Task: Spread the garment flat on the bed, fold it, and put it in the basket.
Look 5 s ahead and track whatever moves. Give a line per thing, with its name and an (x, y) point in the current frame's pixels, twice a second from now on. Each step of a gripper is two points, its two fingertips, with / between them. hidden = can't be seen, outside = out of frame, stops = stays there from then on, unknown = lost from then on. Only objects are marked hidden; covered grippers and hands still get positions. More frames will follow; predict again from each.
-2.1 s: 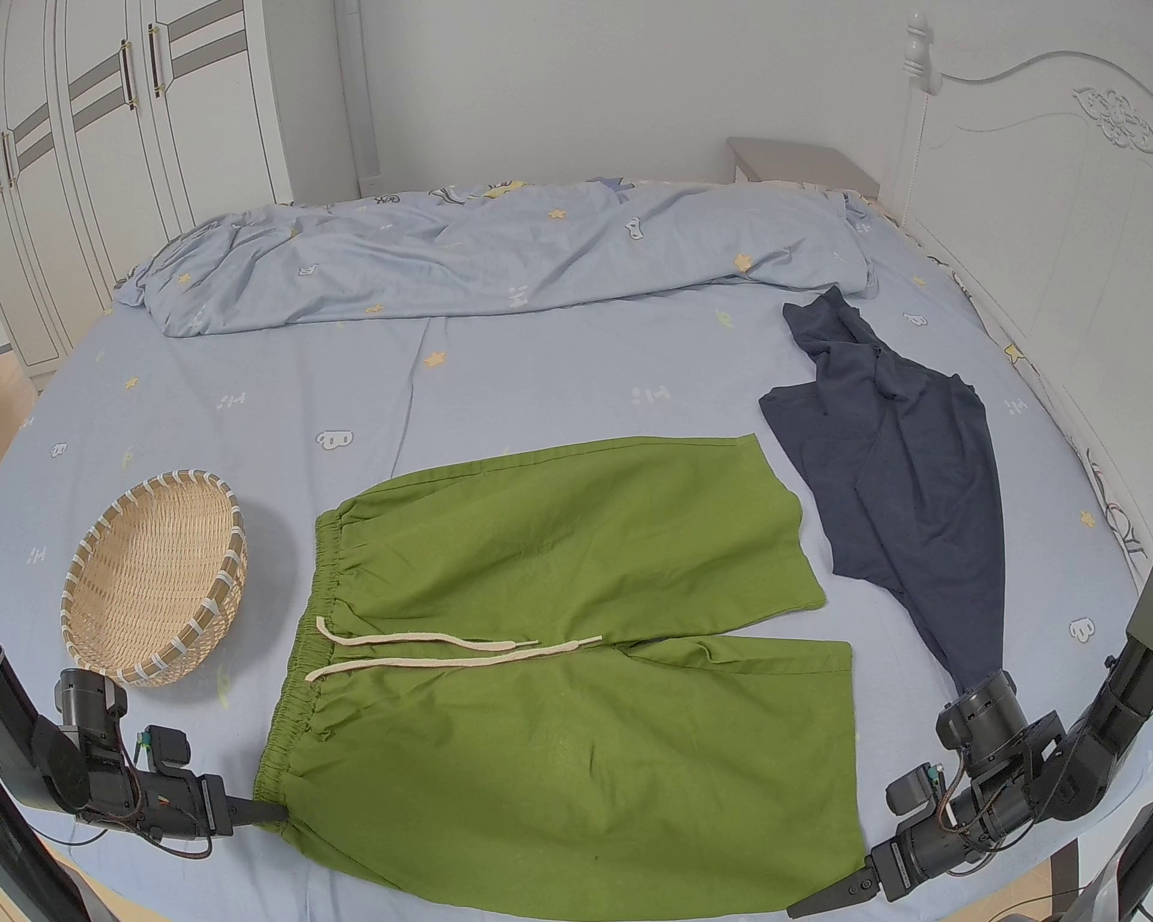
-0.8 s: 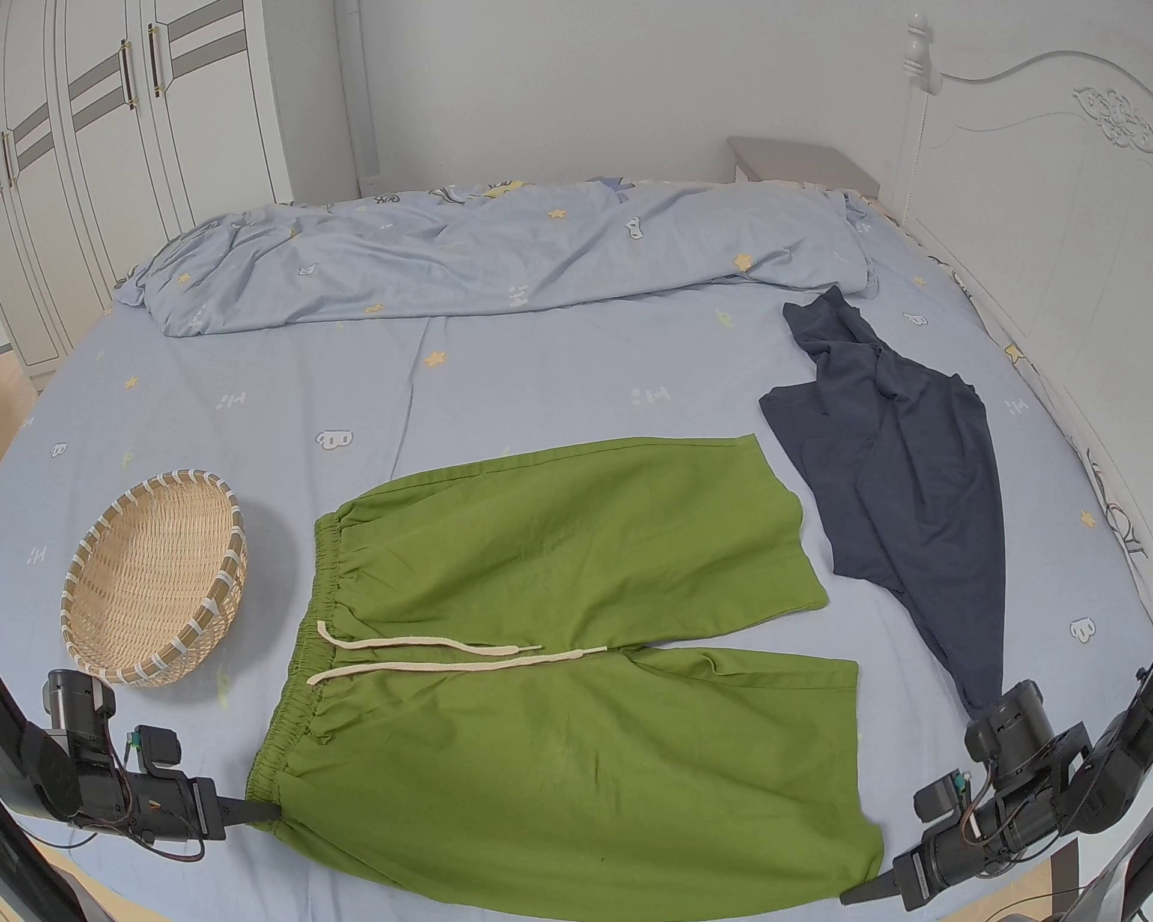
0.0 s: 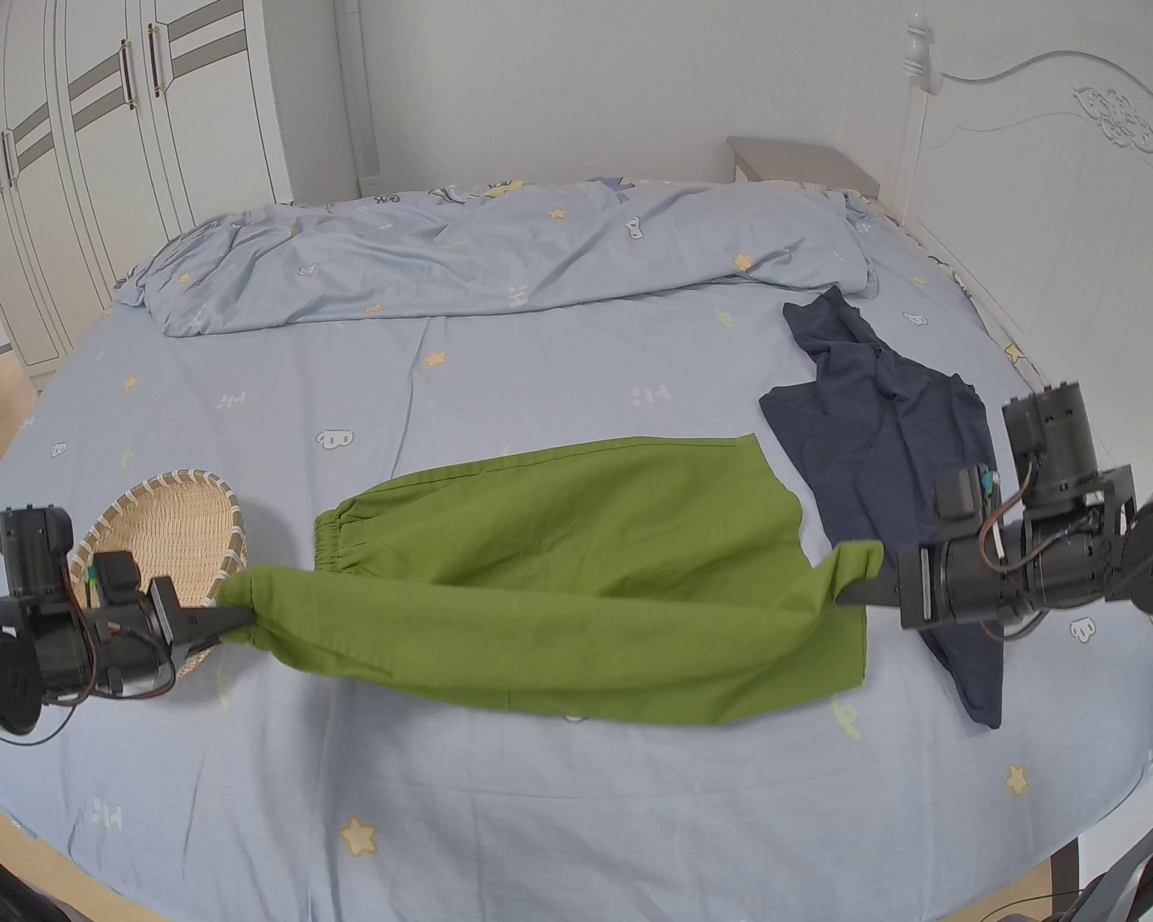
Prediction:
green shorts: (573, 587) (568, 538) (569, 534) (570, 529) (571, 524) (568, 533) (568, 538) (566, 540) (560, 528) (555, 519) (555, 519)
robot's left gripper: (248, 622)/(251, 617) (267, 515)/(273, 510) (302, 486)/(308, 481) (307, 483)/(313, 479) (319, 486)/(324, 482) (323, 498)/(329, 494) (327, 504)/(335, 498) (333, 499)/(388, 456) (325, 450)/(367, 392) (320, 456)/(363, 396) (293, 516)/(349, 477)
robot's right gripper: (838, 600)/(843, 599) (821, 444)/(827, 445) (821, 394)/(827, 395) (802, 395)/(807, 396) (794, 413)/(800, 414) (776, 439)/(781, 440) (764, 455)/(780, 456) (730, 463)/(801, 469) (742, 454)/(813, 465) (774, 446)/(842, 466) (810, 455)/(867, 486)

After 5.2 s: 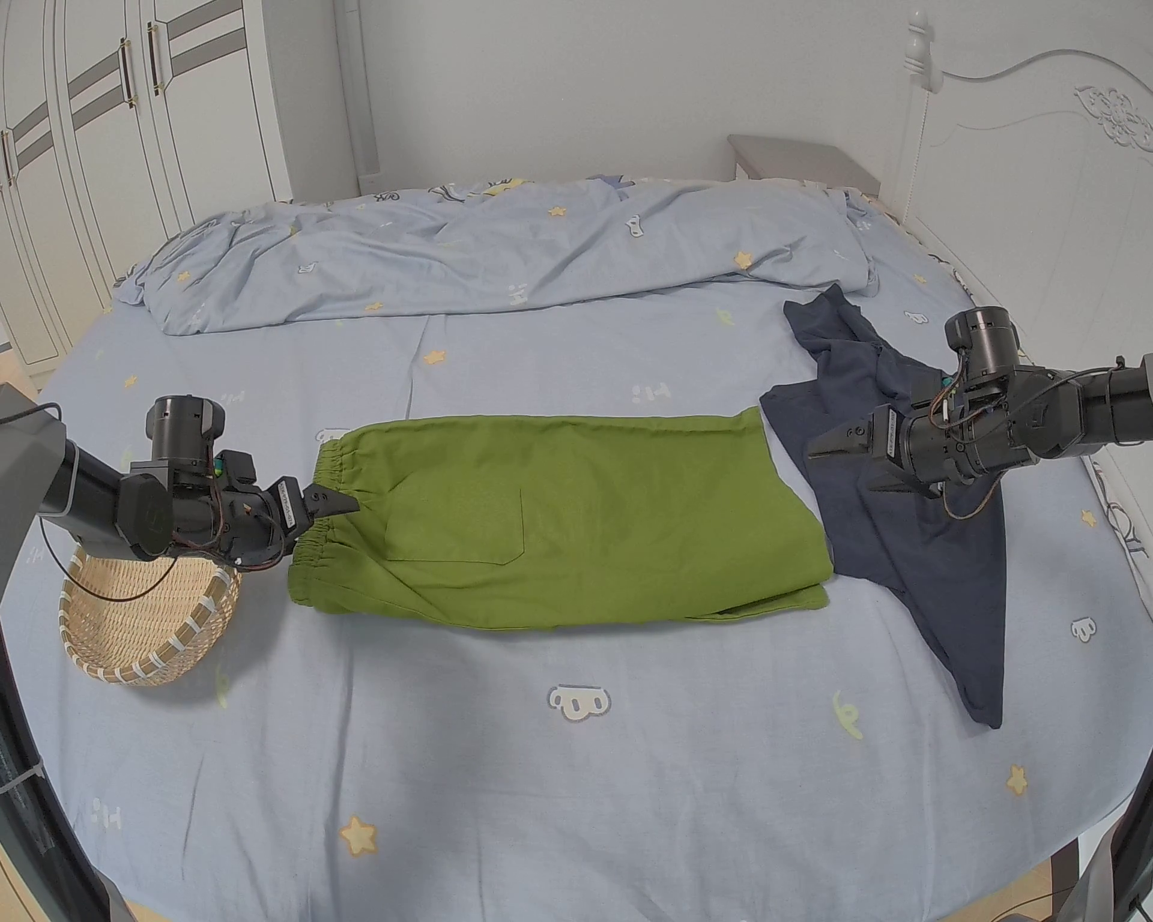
green shorts: (555, 519) (555, 520) (555, 521) (553, 522) (550, 519) (548, 517) (548, 517) (548, 517) (546, 519) (544, 522) (544, 574)
robot's left gripper: (300, 541)/(356, 506) (321, 557)/(369, 511) (322, 563)/(362, 515) (338, 548)/(343, 542) (332, 530)/(338, 522) (328, 518)/(334, 511) (328, 517)/(334, 510) (329, 518)/(335, 511) (329, 518)/(336, 510) (326, 526)/(332, 519) (316, 578)/(323, 573)
robot's right gripper: (813, 451)/(869, 483) (811, 455)/(868, 487) (811, 456)/(867, 488) (811, 457)/(867, 488) (813, 463)/(868, 494) (792, 515)/(843, 548) (770, 545)/(822, 578) (763, 550)/(814, 583) (788, 581)/(792, 584) (792, 589)/(796, 592) (819, 626)/(823, 629)

